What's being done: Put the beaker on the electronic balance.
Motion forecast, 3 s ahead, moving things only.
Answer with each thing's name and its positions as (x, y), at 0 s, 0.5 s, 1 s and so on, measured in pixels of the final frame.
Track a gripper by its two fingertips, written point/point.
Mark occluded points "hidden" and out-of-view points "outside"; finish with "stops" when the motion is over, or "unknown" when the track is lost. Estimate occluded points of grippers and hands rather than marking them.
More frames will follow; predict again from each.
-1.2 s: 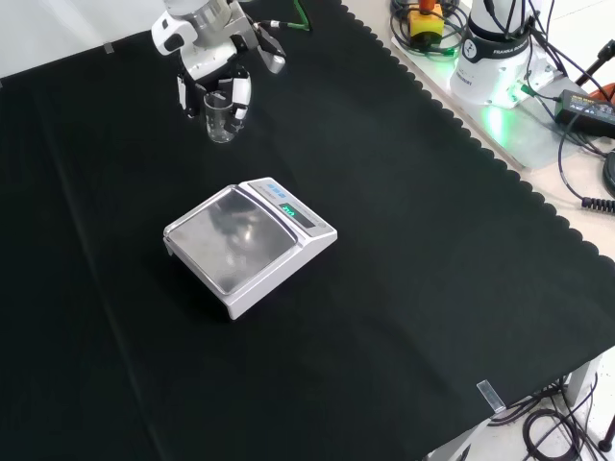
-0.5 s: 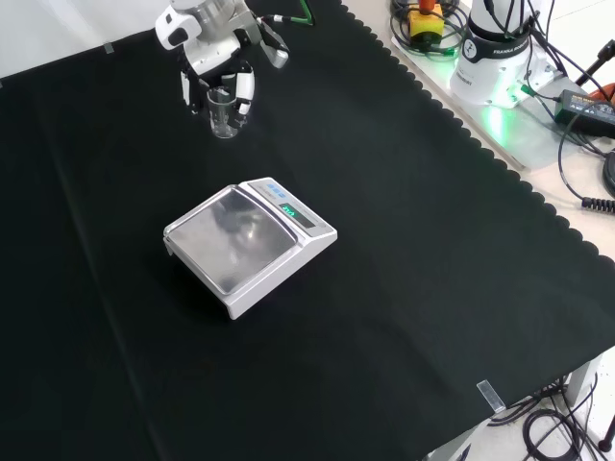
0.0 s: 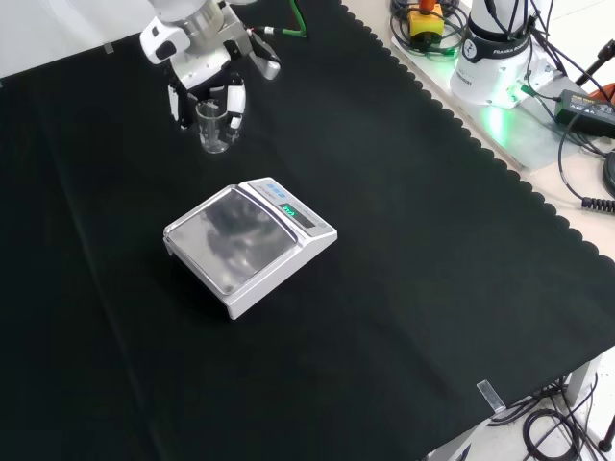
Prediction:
clear glass beaker: (213, 127) (213, 158) (212, 188) (221, 210) (229, 218) stops
robot gripper: (188, 126)/(230, 137) (188, 159)/(230, 168) (188, 193)/(231, 199) (201, 224)/(239, 223) (206, 235)/(249, 230) (186, 227)/(265, 217) (186, 216)/(273, 205)

